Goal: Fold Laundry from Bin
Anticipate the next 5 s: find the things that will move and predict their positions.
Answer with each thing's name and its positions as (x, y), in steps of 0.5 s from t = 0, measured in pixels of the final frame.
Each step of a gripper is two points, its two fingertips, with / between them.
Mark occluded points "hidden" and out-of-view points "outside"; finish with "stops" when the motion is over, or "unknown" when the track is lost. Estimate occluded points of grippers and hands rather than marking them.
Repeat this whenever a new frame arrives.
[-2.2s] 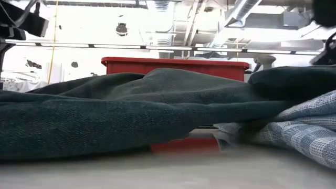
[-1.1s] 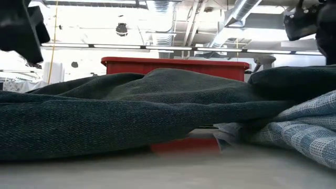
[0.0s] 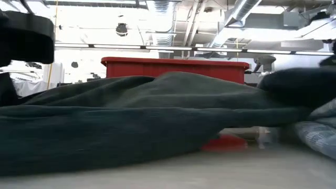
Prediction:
dark blue jeans: (158, 117) (150, 117) (150, 112) (150, 108) (150, 105) stops
blue and white plaid cloth: (318, 131) (319, 138) (317, 134) (314, 131) (312, 128) (311, 127) stops

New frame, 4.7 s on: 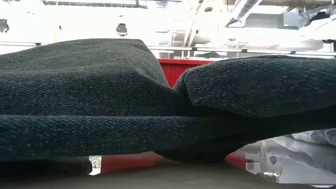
dark blue jeans: (150, 104) (150, 104) (150, 105) (151, 106) (151, 107) (152, 107) (139, 91) (116, 65) (110, 63) (105, 61) (92, 66)

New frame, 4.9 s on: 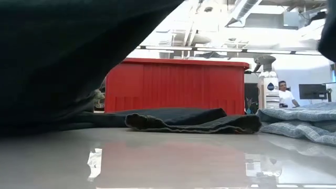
dark blue jeans: (92, 66) (93, 66) (107, 76) (139, 101) (158, 115) (158, 115) (158, 116) (159, 117) (159, 117) (160, 118) (162, 119)

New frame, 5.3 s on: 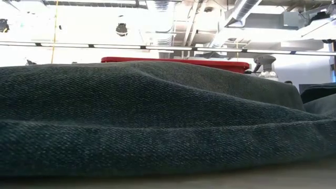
dark blue jeans: (162, 119) (162, 119) (164, 119) (171, 121) (171, 121) (170, 121) (169, 122) stops

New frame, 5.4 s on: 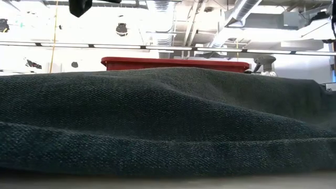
robot's left gripper: (121, 1)/outside (114, 20)/(116, 12) (112, 65)/(116, 59) (94, 38)/(97, 30) (77, 31)/(79, 24) (43, 24)/(43, 13) (34, 28)/(35, 18) outside outside outside outside
robot's right gripper: outside outside (212, 14)/(209, 34) (114, 59)/(120, 79) (96, 89)/(104, 108) (123, 100)/(130, 109) (124, 101)/(126, 100) (125, 103)/(127, 101) (125, 127)/(127, 122) (144, 133)/(144, 132) (166, 91)/(166, 91)

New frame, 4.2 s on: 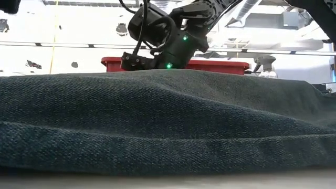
robot's right gripper: (133, 131)/(135, 127) (150, 122)/(151, 122) (182, 76)/(182, 76) (212, 57)/(212, 57) (228, 58)/(229, 58) (252, 69)/(253, 68) (251, 66)/(256, 66) (241, 30)/(245, 36) (241, 29)/(233, 37) (246, 87)/(235, 90) (262, 126)/(250, 123)

